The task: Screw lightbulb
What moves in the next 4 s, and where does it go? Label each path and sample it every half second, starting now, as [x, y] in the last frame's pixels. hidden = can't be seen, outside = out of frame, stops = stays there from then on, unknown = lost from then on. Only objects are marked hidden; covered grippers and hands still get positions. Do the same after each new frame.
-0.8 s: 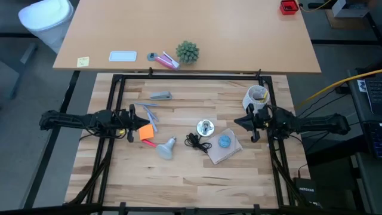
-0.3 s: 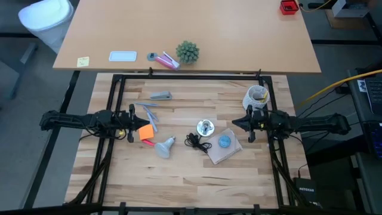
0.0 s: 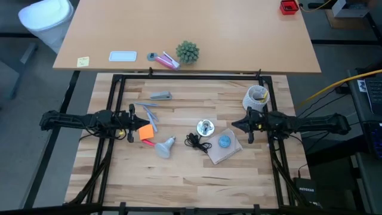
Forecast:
white lightbulb: [164, 148] [167, 149] [171, 151] [179, 151] [184, 150] [186, 150] [183, 150] [178, 151] [173, 151]

